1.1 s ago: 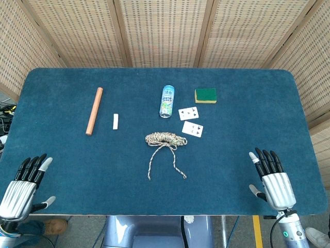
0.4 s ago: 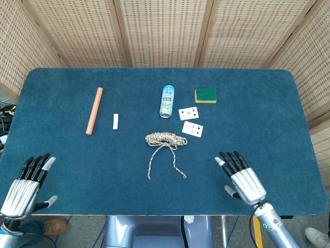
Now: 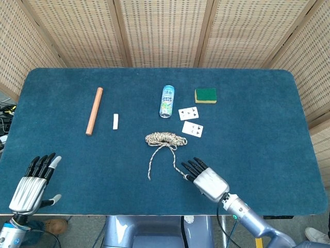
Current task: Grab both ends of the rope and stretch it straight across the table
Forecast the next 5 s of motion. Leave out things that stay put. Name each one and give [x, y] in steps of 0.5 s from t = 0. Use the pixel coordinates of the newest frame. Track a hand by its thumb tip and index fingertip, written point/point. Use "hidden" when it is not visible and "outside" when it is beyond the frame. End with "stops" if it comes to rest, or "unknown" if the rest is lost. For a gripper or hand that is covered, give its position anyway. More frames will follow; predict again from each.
left robot hand: [60, 196]/[60, 157] [62, 196]/[64, 158] [64, 196]/[66, 158] [64, 197]/[66, 159] [64, 197]/[67, 159] [64, 197]/[67, 159] [64, 197]/[67, 159] [64, 197]/[67, 159] [65, 197]/[68, 159] [89, 188]/[93, 163] [129, 174]/[134, 170]
right robot hand: [193, 184]/[185, 177] [178, 182]/[172, 178] [178, 178]/[175, 175] [187, 173]/[183, 171] [193, 166]/[189, 161] [196, 168]/[190, 157] [194, 166]/[190, 157] [193, 165]/[190, 158] [192, 164]/[189, 158] [191, 162]/[188, 157] [190, 160]/[187, 155]

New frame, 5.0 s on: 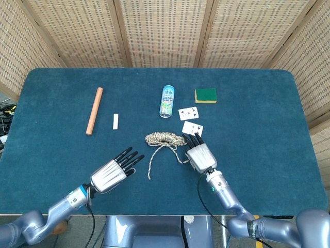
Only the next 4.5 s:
left robot hand: [129, 174]/[134, 170] [147, 174]/[152, 171] [154, 173]/[158, 171] [156, 174]/[159, 171] [158, 174]/[160, 172] [155, 172]/[157, 170] [137, 160]/[140, 158] [108, 145]/[110, 141] [86, 145]/[88, 132] [73, 157]/[74, 124]
right robot hand: [190, 160]/[187, 155] [190, 159]/[187, 154] [190, 159]/[187, 153] [190, 159]/[187, 153] [190, 159]/[187, 154] [191, 158]/[188, 153] [200, 152]/[197, 147] [221, 143]/[219, 137] [238, 145]/[237, 132] [239, 156]/[239, 125]

